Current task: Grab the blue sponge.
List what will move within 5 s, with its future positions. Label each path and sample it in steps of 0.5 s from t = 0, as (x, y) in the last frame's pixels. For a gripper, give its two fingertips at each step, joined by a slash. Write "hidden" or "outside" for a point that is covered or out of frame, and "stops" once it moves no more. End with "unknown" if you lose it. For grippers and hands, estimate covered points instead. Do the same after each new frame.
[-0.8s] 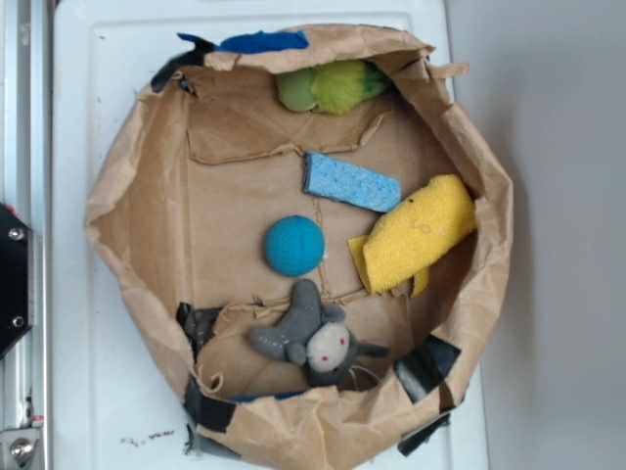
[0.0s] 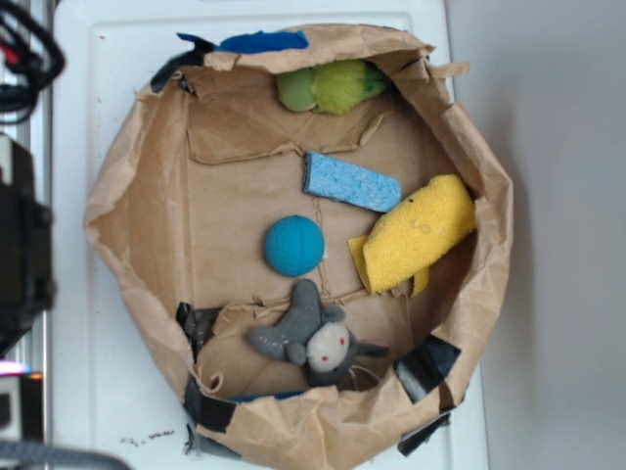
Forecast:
black robot gripper: outside (103, 279)/(117, 147) (152, 271)/(168, 142) (213, 261)/(231, 136) (280, 243)/(299, 131) (343, 218)/(361, 127) (347, 208)/(367, 127) (353, 208)/(373, 129) (361, 208)/(380, 131) (376, 196)/(401, 123) (356, 164)/(387, 95)

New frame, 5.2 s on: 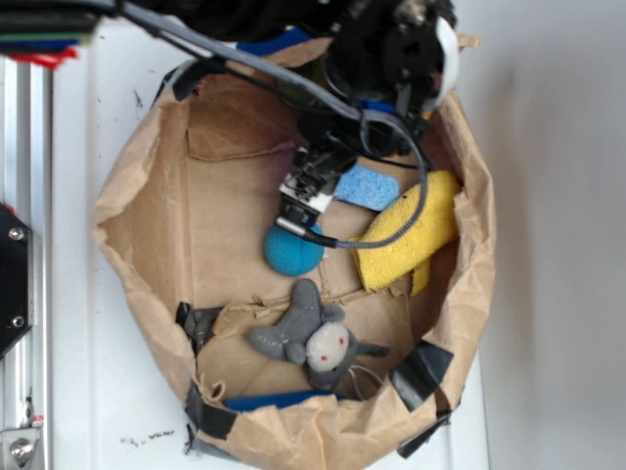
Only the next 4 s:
blue sponge: (351, 182) (351, 182) (351, 182) (351, 182) (351, 182) (353, 187) (353, 193) (298, 169) (237, 135)
yellow cloth: (409, 233) (409, 233) (412, 234) (416, 236) (420, 237) (424, 237) (425, 235) (384, 215) (298, 191)
teal ball: (294, 246) (294, 246) (302, 249) (312, 253) (322, 257) (326, 255) (327, 253) (263, 242) (199, 221)
grey plush bunny: (312, 339) (312, 339) (315, 340) (318, 342) (322, 344) (325, 343) (325, 343) (319, 343) (319, 343)
black robot gripper: (344, 150)/(378, 83) (352, 156)/(378, 86) (359, 171)/(379, 104) (364, 189)/(381, 126) (370, 208)/(383, 149) (372, 212)/(383, 165) (375, 215)/(385, 172) (319, 195)/(330, 149) (266, 168)/(276, 110)

